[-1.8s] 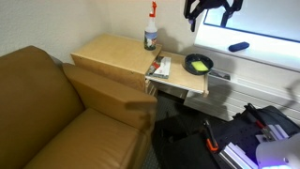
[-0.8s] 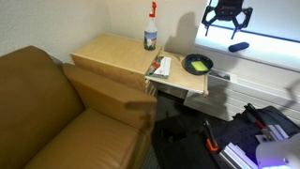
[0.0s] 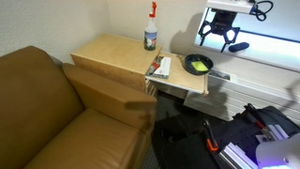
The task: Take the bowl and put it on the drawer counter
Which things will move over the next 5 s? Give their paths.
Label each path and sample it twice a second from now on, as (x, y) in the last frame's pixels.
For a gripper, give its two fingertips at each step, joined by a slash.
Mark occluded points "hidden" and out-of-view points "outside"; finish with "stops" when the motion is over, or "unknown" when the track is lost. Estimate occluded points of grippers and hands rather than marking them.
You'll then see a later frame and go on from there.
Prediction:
dark blue bowl: (198, 64) (198, 64) (198, 64) (198, 64) (198, 64) (198, 64) (198, 64) (198, 63) (197, 63) (195, 61) (190, 60)
yellow sponge: (199, 66) (199, 66) (199, 66) (199, 66) (199, 66) (199, 66) (199, 66) (198, 65) (197, 64) (194, 62) (189, 62)
gripper: (221, 51)/(202, 46) (225, 55)/(209, 50) (218, 60)/(205, 53) (221, 65)/(207, 59) (221, 69)/(208, 63) (220, 70)/(208, 64) (220, 73)/(207, 68) (212, 71)/(204, 67) (211, 70)/(209, 68) (208, 66)/(207, 66) (206, 66)/(205, 66)

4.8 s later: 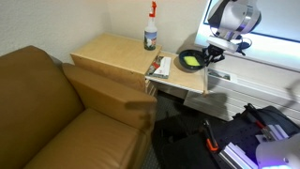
dark blue bowl: (192, 60) (185, 60) (162, 46) (151, 60) (118, 46) (124, 53) (145, 46) (134, 61) (136, 61) (122, 64) (124, 55)
yellow sponge: (192, 61) (184, 61) (160, 47) (151, 62) (119, 48) (125, 55) (146, 48) (135, 62) (137, 62) (123, 65) (125, 57)
gripper: (207, 66)/(206, 65) (202, 65)/(200, 64) (182, 54)/(180, 53) (172, 64)/(170, 64) (138, 53)/(136, 52) (142, 60)/(140, 60) (160, 53)/(159, 52) (148, 68)/(147, 67) (150, 69)/(149, 68) (133, 72)/(132, 71) (130, 69)/(130, 68)

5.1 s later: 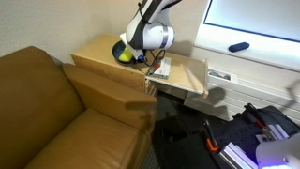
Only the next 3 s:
dark blue bowl: (126, 52) (131, 55) (145, 53) (149, 53) (143, 56) (139, 56) (138, 56)
yellow sponge: (127, 54) (132, 57) (147, 53) (150, 53) (145, 56) (139, 57) (137, 57)
gripper: (135, 63)/(134, 62) (139, 66)/(139, 65) (156, 60)/(155, 59) (160, 59)/(159, 58) (156, 63)/(155, 62) (150, 63)/(149, 62) (151, 62)/(147, 59)

